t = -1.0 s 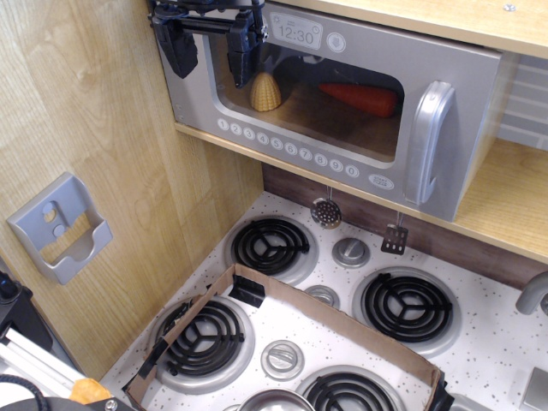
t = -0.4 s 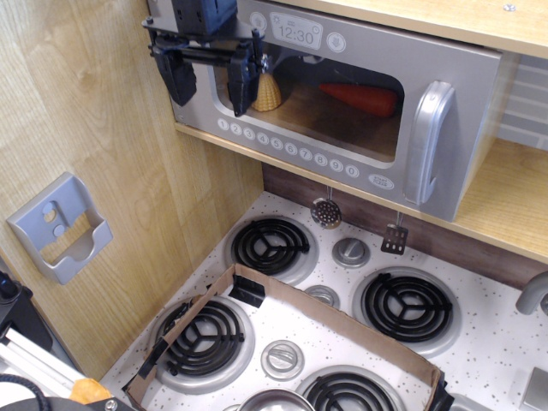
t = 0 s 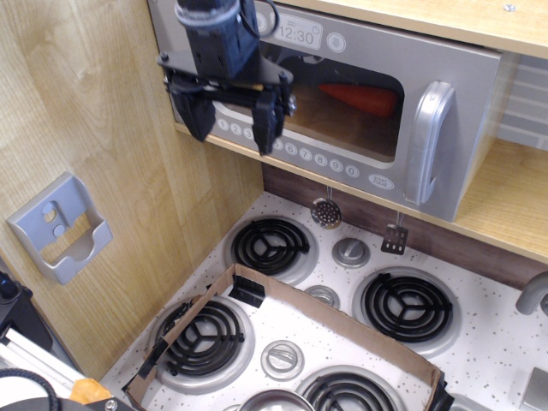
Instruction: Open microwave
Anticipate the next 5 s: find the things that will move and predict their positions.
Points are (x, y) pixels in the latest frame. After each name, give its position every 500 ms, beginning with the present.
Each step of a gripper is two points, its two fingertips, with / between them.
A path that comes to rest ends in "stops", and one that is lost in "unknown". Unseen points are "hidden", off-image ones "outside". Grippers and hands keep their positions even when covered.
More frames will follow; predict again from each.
gray microwave door: (315, 98) (315, 98) (315, 98) (315, 98) (315, 98) (313, 100) (303, 110) (278, 129) (283, 126) stops
black robot gripper: (201, 140)/(265, 154) (259, 174)/(329, 189) (341, 173)/(414, 193) (379, 161)/(453, 185) (395, 148)/(456, 168) (396, 151)/(433, 162) (372, 176)/(409, 187) (311, 226)/(379, 240) (330, 304)/(420, 325) (453, 255)/(527, 284) (461, 199)/(536, 229)

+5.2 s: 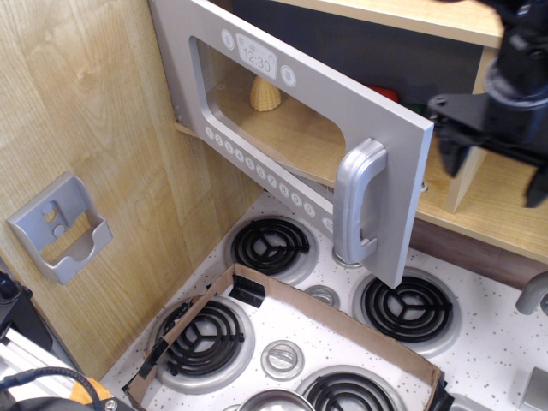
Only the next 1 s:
gray microwave door: (283, 126) (254, 136) (142, 168)
black robot gripper: (452, 176)/(530, 206) (320, 172)/(382, 194) (214, 216)/(273, 242)

